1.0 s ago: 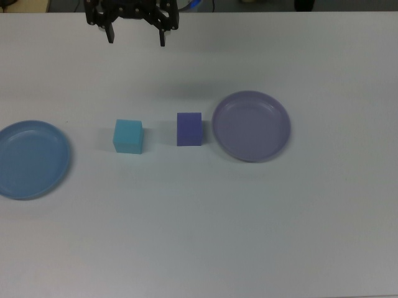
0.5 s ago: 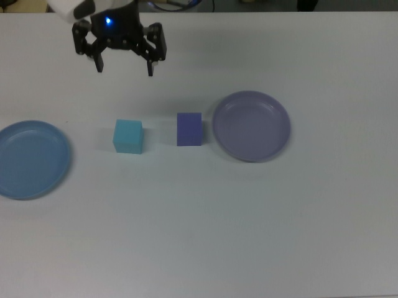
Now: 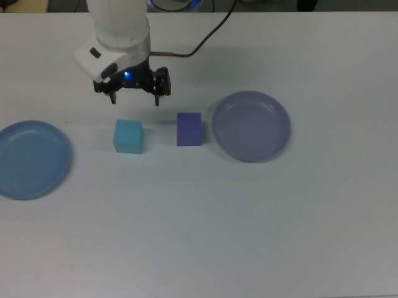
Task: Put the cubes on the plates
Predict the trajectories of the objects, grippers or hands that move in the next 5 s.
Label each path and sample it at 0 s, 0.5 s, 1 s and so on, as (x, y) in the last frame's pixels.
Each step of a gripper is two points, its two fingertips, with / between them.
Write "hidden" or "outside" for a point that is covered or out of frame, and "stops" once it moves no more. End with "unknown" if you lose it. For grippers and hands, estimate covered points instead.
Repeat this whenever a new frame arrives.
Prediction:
light blue cube: (128, 137) (128, 137) (127, 137) (105, 137) (30, 135) (19, 154) (20, 159) stops
purple cube: (190, 129) (190, 129) (190, 129) (190, 129) (190, 129) (190, 129) (190, 129) (190, 129) (188, 129) (184, 128) (223, 117)
gripper: (117, 101)/(156, 103) (109, 119)/(147, 124) (107, 133)/(142, 139) (102, 135)/(125, 141) (7, 118)/(29, 127) (8, 147)/(32, 157) (19, 138)/(53, 150) (135, 111)/(172, 116) (172, 118)/(206, 122) (169, 125)/(193, 129) (220, 106)/(244, 107)

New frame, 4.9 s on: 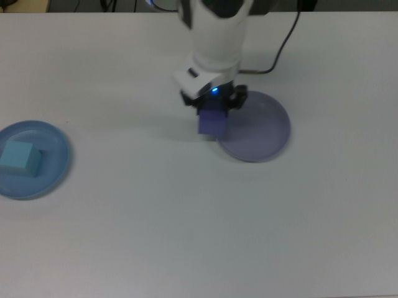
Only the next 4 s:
purple cube: (213, 119) (249, 114) (245, 121) stops
gripper: (197, 115)/(221, 116) (237, 106)/(260, 108) (230, 104)/(266, 107) (185, 43)/(229, 51) (119, 31)/(165, 35) (109, 33)/(155, 37) (111, 35)/(157, 38) (111, 36)/(157, 39) (112, 40)/(157, 43)

